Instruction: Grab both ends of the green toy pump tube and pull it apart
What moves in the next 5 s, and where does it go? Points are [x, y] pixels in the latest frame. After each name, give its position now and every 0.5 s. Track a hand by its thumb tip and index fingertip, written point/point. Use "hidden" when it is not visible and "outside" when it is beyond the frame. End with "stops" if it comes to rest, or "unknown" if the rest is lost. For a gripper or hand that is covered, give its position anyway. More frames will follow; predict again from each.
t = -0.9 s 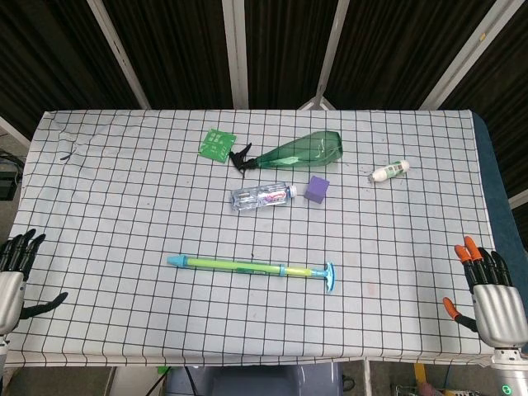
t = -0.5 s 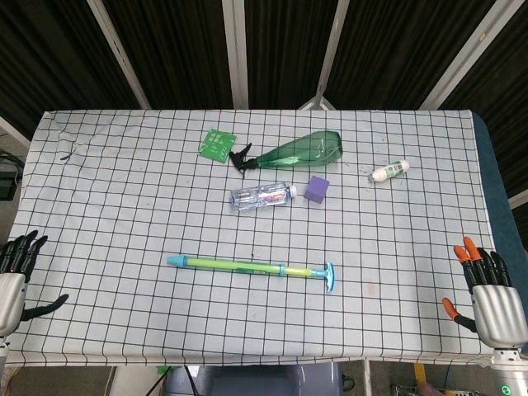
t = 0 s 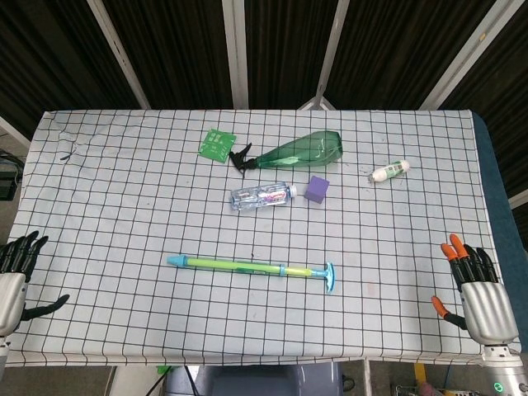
green and blue toy pump tube: [251, 268] [251, 268] [251, 268] [251, 268] [251, 268] [251, 268] [253, 268] [254, 266] [255, 265] [257, 264] [260, 263]
left robot hand: [69, 295]/[48, 237] [71, 296]/[51, 238] [70, 296]/[50, 238] [71, 295]/[50, 236] [70, 294]/[49, 235] [69, 293]/[47, 234] [70, 292]/[49, 233] [83, 285]/[66, 229] [128, 271]/[123, 230] [169, 265]/[172, 236] [186, 268]/[189, 244]
right robot hand: [433, 297]/[442, 244] [382, 294]/[378, 258] [333, 289]/[328, 266] [319, 284]/[315, 265] [309, 282]/[307, 266] [312, 280]/[310, 266] [314, 280]/[313, 269] [316, 278]/[315, 267] [317, 275]/[317, 265] [320, 273]/[319, 263] [322, 272]/[321, 262]

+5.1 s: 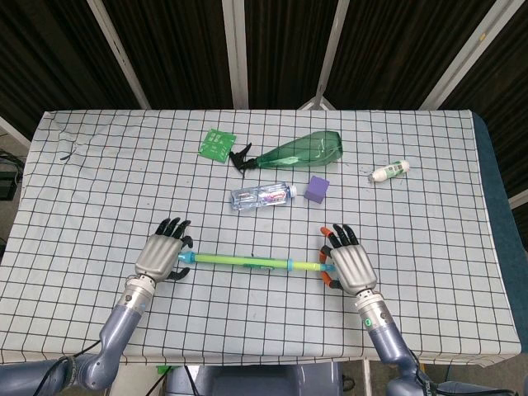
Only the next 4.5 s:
green and blue toy pump tube: [261, 262] [261, 262] [259, 261] [253, 258] [246, 253] [247, 252] [249, 250] [250, 249] stops
left robot hand: [189, 269]/[191, 246] [196, 266]/[198, 251] [191, 263]/[191, 251] [174, 262]/[175, 248] [146, 253]/[146, 240] [137, 252]/[137, 238] [136, 251]/[136, 238] [135, 250]/[135, 238] [142, 262]/[142, 216] [126, 281]/[121, 222]
right robot hand: [323, 272]/[322, 262] [323, 272]/[322, 262] [326, 271]/[325, 261] [333, 266]/[333, 257] [350, 265]/[351, 255] [361, 263]/[363, 253] [366, 261]/[368, 251] [370, 259]/[372, 249] [382, 256]/[384, 219] [397, 274]/[401, 222]

